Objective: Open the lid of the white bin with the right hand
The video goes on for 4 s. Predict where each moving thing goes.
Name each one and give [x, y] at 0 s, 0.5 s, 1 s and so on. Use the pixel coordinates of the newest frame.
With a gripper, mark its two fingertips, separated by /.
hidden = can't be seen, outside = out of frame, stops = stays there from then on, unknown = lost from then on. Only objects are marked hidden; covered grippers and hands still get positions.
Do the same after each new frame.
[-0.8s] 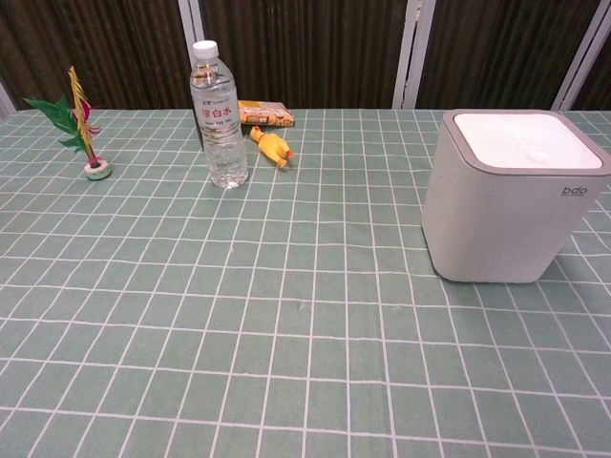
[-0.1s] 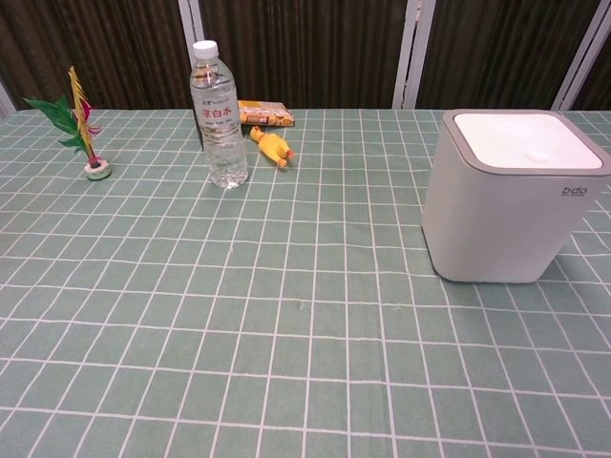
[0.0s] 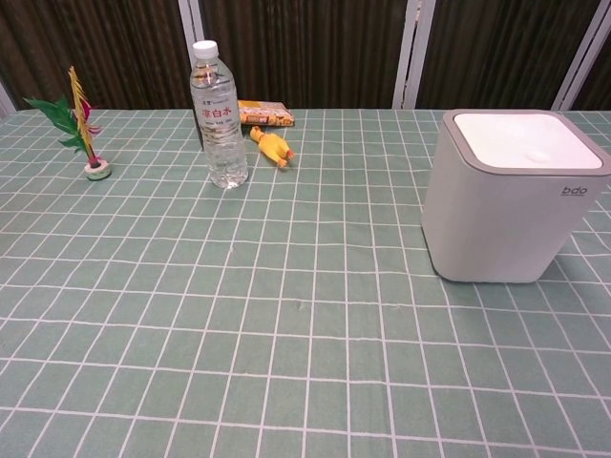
white bin with hinged lid: [508, 193] [508, 193] [508, 193] [508, 193] [505, 191] [505, 193] [507, 181] [509, 171] [509, 171]
black robot gripper: outside outside outside [564, 147]/[566, 144] [542, 154]/[544, 151] [542, 156]/[544, 153] outside outside outside

